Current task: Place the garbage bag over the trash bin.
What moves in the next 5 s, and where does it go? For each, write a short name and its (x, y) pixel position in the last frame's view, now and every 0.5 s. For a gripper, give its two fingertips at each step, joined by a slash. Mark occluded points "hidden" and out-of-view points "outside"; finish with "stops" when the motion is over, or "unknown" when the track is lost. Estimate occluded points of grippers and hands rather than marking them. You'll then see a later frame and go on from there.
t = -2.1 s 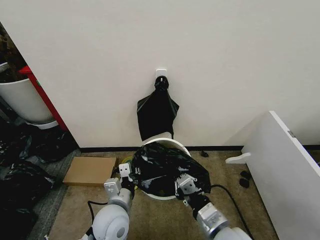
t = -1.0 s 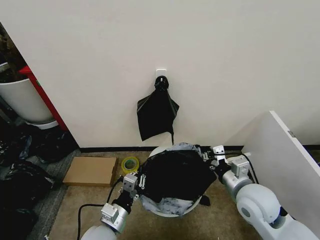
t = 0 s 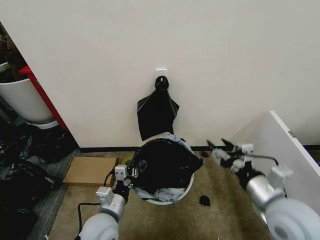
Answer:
black garbage bag: (165, 167) (165, 166) (165, 166) (165, 163) (165, 165) (163, 168) (162, 166) (160, 164) (153, 160) (155, 162) (158, 164)
white trash bin: (164, 171) (163, 170) (164, 169) (163, 168) (163, 167) (164, 167) (163, 166) (161, 164) (153, 163) (155, 166) (158, 168)
robot's left gripper: (137, 160)/(138, 160) (138, 158)/(138, 158) (139, 159)/(139, 159) (138, 158)/(138, 158) (138, 158)/(138, 158) (139, 159)/(140, 159) (137, 162)/(138, 162) (134, 162)/(134, 162) (128, 157)/(128, 157) (131, 159)/(131, 159) (134, 160)/(134, 160)
robot's right gripper: (222, 139)/(210, 140) (182, 177)/(164, 197) (172, 183)/(160, 200) (167, 187)/(163, 192) (164, 197)/(164, 197) (166, 210)/(166, 210) (179, 198)/(179, 198) (183, 197)/(183, 197) (182, 193)/(177, 203) (200, 164)/(183, 172) (191, 165)/(185, 168)

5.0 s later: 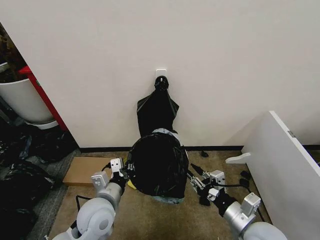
black garbage bag: (158, 164) (158, 165) (161, 167) (161, 168) (160, 164) (165, 170) (169, 179) (170, 180) (170, 180) (171, 181) (168, 181)
white trash bin: (158, 168) (159, 170) (162, 171) (161, 171) (160, 167) (165, 173) (169, 180) (170, 182) (170, 182) (170, 185) (168, 184)
robot's left gripper: (134, 160)/(134, 160) (134, 161)/(135, 161) (135, 161)/(136, 161) (135, 162)/(135, 162) (134, 157)/(134, 157) (141, 157)/(141, 157) (144, 160)/(145, 160) (144, 159)/(145, 160) (145, 160)/(145, 160) stops
robot's right gripper: (191, 165)/(185, 168) (187, 167)/(187, 167) (200, 168)/(200, 168) (199, 169)/(198, 169) (213, 160)/(204, 161) (209, 144)/(197, 147) (194, 146)/(183, 150) (190, 149)/(186, 151) (188, 150)/(188, 150) (191, 142)/(191, 142) (192, 149)/(192, 149)

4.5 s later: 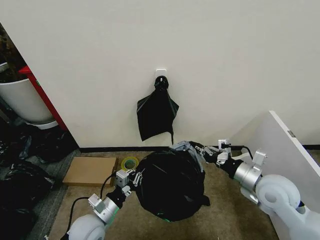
black garbage bag: (171, 181) (168, 181) (166, 181) (154, 168) (150, 162) (153, 166) (154, 166) (154, 166) (154, 166) (162, 168) (176, 171)
white trash bin: (170, 185) (168, 184) (166, 182) (154, 170) (150, 164) (154, 167) (154, 168) (154, 168) (154, 168) (162, 170) (176, 171)
robot's left gripper: (146, 162)/(147, 162) (147, 161)/(147, 161) (142, 163)/(142, 163) (130, 161)/(131, 161) (126, 159)/(126, 159) (130, 161)/(130, 161) (131, 162)/(131, 162) (132, 164)/(133, 164) (133, 166)/(133, 166) (132, 162)/(132, 162) (149, 159)/(149, 159)
robot's right gripper: (191, 142)/(191, 142) (192, 149)/(192, 149) (202, 138)/(198, 138) (202, 160)/(189, 165) (187, 199)/(172, 208) (177, 198)/(169, 201) (172, 200)/(172, 200) (177, 198)/(177, 198) (181, 202)/(178, 204) (194, 181)/(187, 183) (195, 176)/(195, 176)

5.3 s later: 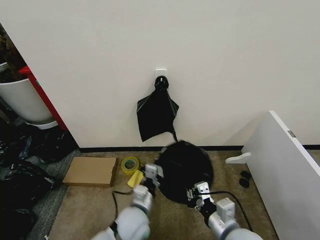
black garbage bag: (184, 172) (190, 184) (189, 186) (181, 184) (178, 182) (179, 184) (180, 185) (180, 186) (180, 187) (179, 188) (180, 190)
white trash bin: (184, 173) (189, 183) (187, 184) (180, 182) (177, 180) (178, 181) (179, 182) (179, 183) (179, 184) (179, 185) (180, 186)
robot's left gripper: (159, 156)/(159, 156) (169, 172)/(169, 172) (166, 173)/(167, 173) (157, 167)/(158, 167) (155, 163)/(155, 164) (155, 165)/(155, 165) (156, 166)/(156, 166) (156, 166)/(156, 166) (155, 168)/(156, 168) (156, 169)/(156, 169) (156, 170)/(157, 170)
robot's right gripper: (185, 181)/(185, 181) (184, 177)/(184, 177) (181, 179)/(181, 179) (176, 176)/(176, 176) (168, 171)/(168, 171) (169, 172)/(169, 172) (165, 173)/(165, 173) (167, 174)/(167, 174) (170, 172)/(170, 172) (168, 171)/(168, 171) (167, 171)/(166, 171)

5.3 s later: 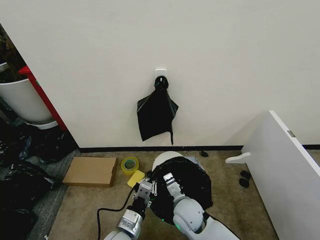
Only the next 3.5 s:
black garbage bag: (181, 190) (174, 184) (167, 181) stops
white trash bin: (180, 187) (174, 184) (166, 182) stops
robot's left gripper: (156, 171)/(157, 171) (150, 169)/(150, 169) (142, 176)/(142, 176) (140, 177)/(145, 175) (132, 175)/(147, 172) (112, 156)/(135, 158) (102, 169)/(128, 171) (100, 168)/(126, 169)
robot's right gripper: (168, 177)/(168, 177) (169, 174)/(164, 177) (209, 167)/(191, 170) (227, 171)/(205, 170) (227, 170)/(205, 169) (259, 169)/(231, 166) (255, 177)/(226, 176) (254, 174)/(224, 173)

